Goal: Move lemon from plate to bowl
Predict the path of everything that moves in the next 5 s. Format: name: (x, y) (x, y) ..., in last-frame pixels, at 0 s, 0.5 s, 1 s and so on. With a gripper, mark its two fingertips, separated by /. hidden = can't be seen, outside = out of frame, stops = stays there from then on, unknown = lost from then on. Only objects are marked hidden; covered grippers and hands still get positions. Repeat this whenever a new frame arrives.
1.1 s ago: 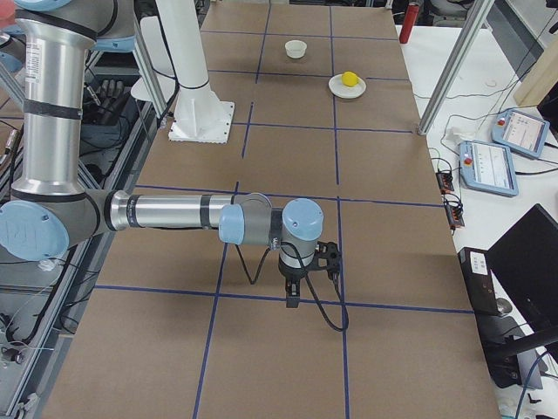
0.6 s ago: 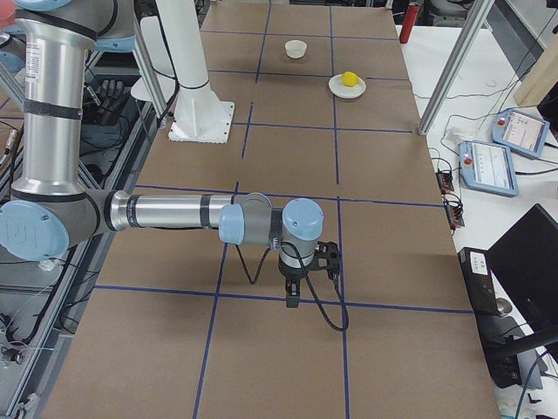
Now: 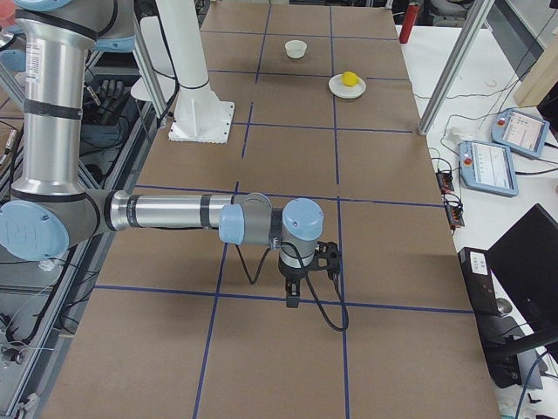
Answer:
yellow lemon: (350, 79) (350, 79) (350, 79) (350, 79) (350, 79) (350, 78) (351, 77) (355, 63) (351, 45) (336, 34) (315, 28)
right gripper: outside outside (350, 51)/(350, 44) (350, 60)/(350, 53) (350, 73)/(350, 66) (350, 81)/(350, 74) (350, 82)/(350, 75) (355, 69)/(355, 62) (353, 52)/(352, 45) (338, 41)/(337, 34) (317, 34)/(316, 28)

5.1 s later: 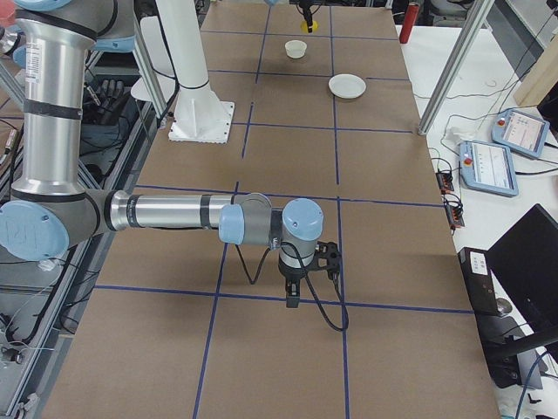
yellow lemon: (309, 26) (303, 35) (297, 45) stops
right gripper: (310, 32)/(310, 26) (305, 40)/(304, 34) (299, 48)/(298, 42) (299, 42)/(298, 36) (300, 34)/(299, 28) outside outside outside outside outside outside

